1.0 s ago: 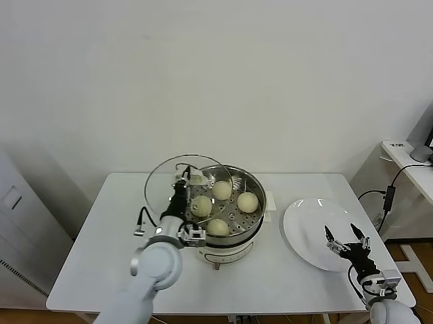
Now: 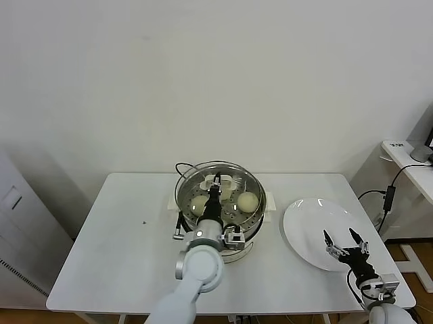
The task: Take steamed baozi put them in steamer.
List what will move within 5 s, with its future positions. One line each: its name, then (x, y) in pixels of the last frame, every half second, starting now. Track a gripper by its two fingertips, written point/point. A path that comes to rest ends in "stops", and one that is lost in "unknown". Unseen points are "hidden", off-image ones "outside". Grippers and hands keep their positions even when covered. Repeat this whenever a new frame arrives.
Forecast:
robot's left gripper: (217, 173)/(217, 174) (221, 174)/(221, 175) (220, 177)/(220, 179) (219, 179)/(219, 181) (220, 180)/(220, 181) (223, 180)/(224, 185) (211, 170)/(224, 189) (149, 160)/(177, 174) (109, 197)/(136, 200) (108, 221)/(133, 222) (111, 227)/(136, 227)
robot's right gripper: (352, 230)/(328, 231) (352, 232)/(328, 233) (353, 234)/(328, 234) (353, 236)/(329, 237) (353, 239)/(328, 240) (353, 239)/(328, 240) (351, 237)/(327, 238) (352, 230)/(328, 231) (356, 224)/(331, 225) stops

